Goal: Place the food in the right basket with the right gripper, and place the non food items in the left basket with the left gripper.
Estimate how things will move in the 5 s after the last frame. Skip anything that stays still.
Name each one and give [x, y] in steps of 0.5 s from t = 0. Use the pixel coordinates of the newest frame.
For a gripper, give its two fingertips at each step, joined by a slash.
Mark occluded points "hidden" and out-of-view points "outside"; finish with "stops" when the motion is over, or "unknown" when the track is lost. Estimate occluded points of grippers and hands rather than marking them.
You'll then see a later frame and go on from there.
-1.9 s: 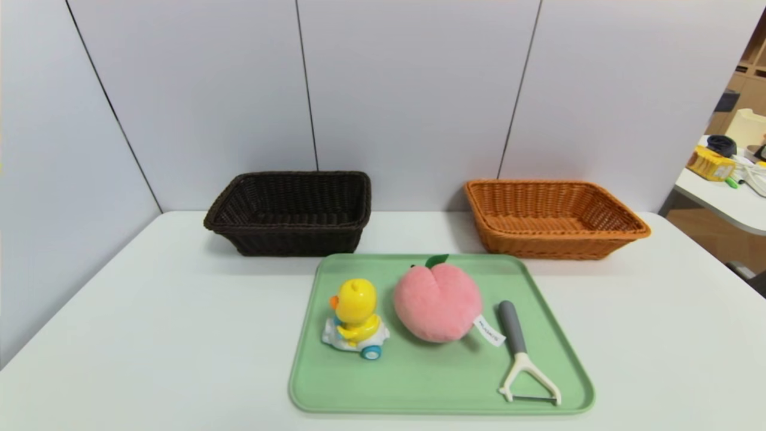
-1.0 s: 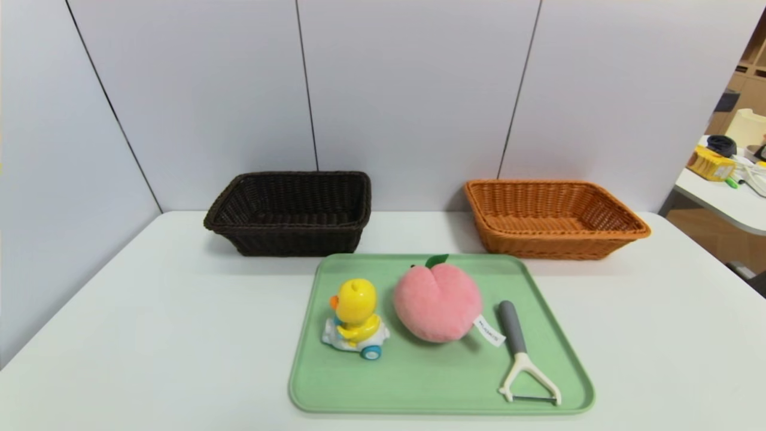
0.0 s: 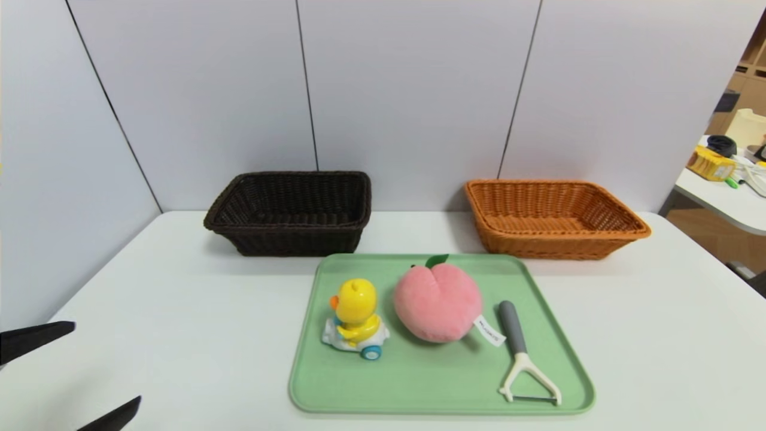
robot's left gripper: [67, 328]/[133, 392] [210, 318]/[253, 393] [285, 323]/[331, 394] [309, 292]/[366, 334] [319, 318]/[384, 352] [328, 306]/[393, 328] [334, 304]/[398, 321] [329, 301]/[392, 314] [330, 295]/[392, 306] [329, 295]/[391, 305] [338, 295]/[382, 302]

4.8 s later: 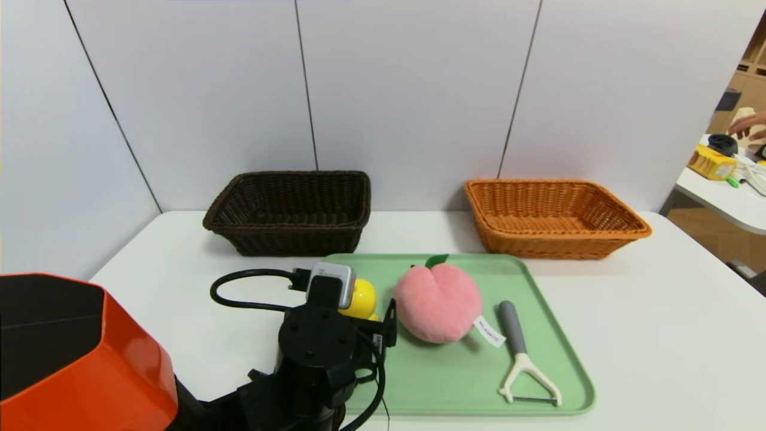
yellow duck toy: [356, 321] [353, 310] [351, 300] [345, 275] [329, 217] [311, 168] [303, 163] [299, 180] [296, 196] stops
robot's left gripper: [330, 293]/[391, 303] [346, 296]/[369, 299] [349, 295]/[361, 297] [347, 279]/[359, 281] [328, 205]/[341, 207] [308, 145]/[320, 147] [292, 174]/[301, 175] [292, 182]/[301, 184] [295, 188]/[305, 190] [284, 190]/[316, 194] [275, 173]/[320, 180]

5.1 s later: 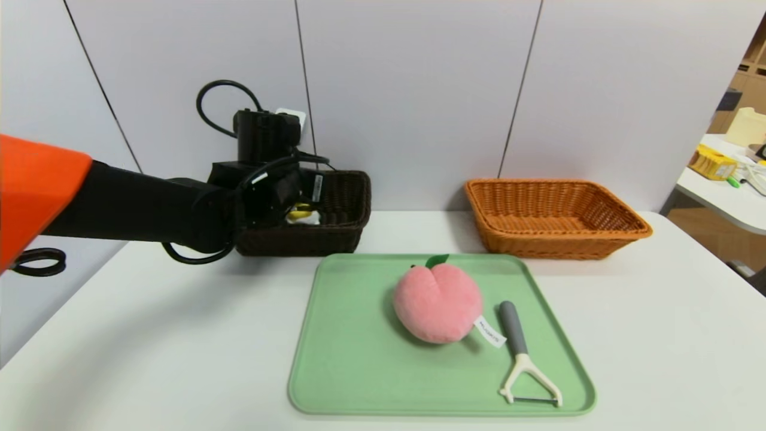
robot's left gripper: [276, 171]/[323, 179] [333, 172]/[390, 189] [420, 221]/[494, 258] [492, 277]/[579, 326] [506, 291]/[591, 323] [504, 281]/[585, 308] [493, 283]/[572, 317] [502, 297]/[587, 333] [504, 332]/[587, 359] [508, 325]/[584, 345] [492, 313]/[561, 326]

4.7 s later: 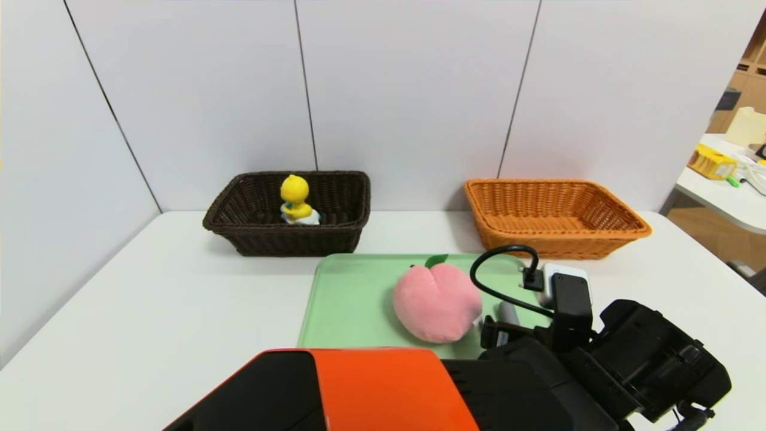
robot's left gripper: [495, 319]/[567, 335] [489, 312]/[556, 323] [481, 312]/[545, 322] [480, 313]/[544, 324] [480, 313]/[544, 326] [485, 314]/[539, 325] [507, 318]/[517, 320] [508, 313]/[518, 316] [516, 294]/[527, 296] [512, 252]/[524, 254] [437, 183]/[447, 187]

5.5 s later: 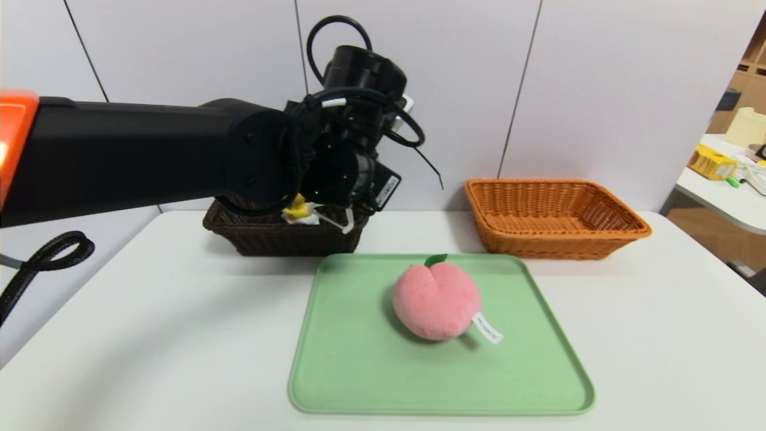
grey and white peeler: [345, 201] [284, 187] [298, 189] [311, 194] [313, 198] [315, 201] [317, 205] [317, 206] [320, 220] stops
robot's left gripper: [359, 168]/[367, 173] [302, 164]/[308, 169] [319, 170]/[323, 176] [330, 177]/[334, 183] [332, 183]/[336, 188] [333, 186]/[337, 191] [335, 190]/[339, 196] [334, 189]/[340, 198] [327, 176]/[345, 202] [302, 151]/[330, 187] [218, 131]/[266, 178]

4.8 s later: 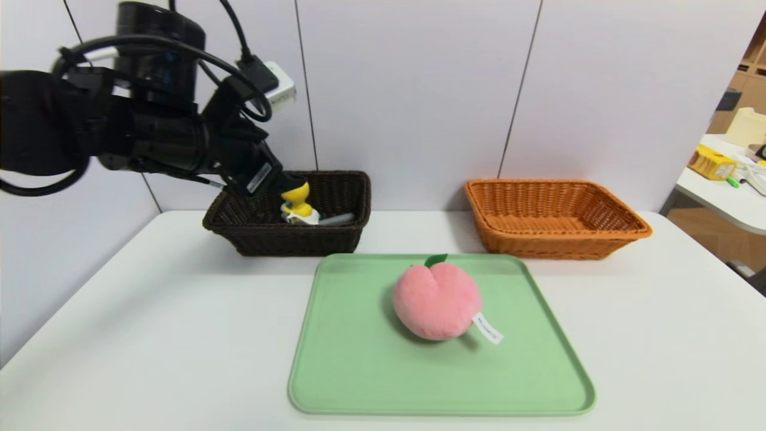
robot's left gripper: [264, 136]/[302, 178] [105, 166]/[174, 221] outside/[57, 350] outside/[73, 430] outside outside outside stops

